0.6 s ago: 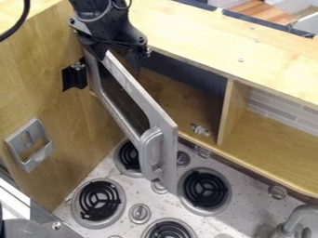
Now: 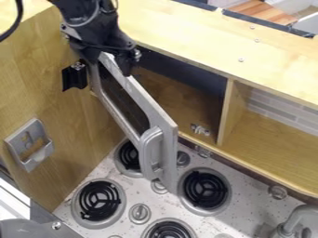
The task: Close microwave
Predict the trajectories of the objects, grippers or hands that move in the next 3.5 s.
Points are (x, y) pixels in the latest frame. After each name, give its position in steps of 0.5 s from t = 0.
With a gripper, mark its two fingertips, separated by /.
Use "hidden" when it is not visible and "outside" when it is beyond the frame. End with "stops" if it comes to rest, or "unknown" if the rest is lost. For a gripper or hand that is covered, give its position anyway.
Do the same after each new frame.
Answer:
gray microwave door: (130, 109) (131, 109) (132, 108) (135, 106) (144, 97) (152, 89) stops
black robot gripper: (92, 64)/(127, 76) (99, 78)/(133, 92) (106, 92)/(139, 108) (114, 101)/(147, 118) (127, 92)/(160, 104) (141, 82)/(173, 90) (142, 85)/(174, 91) (129, 66)/(163, 73)

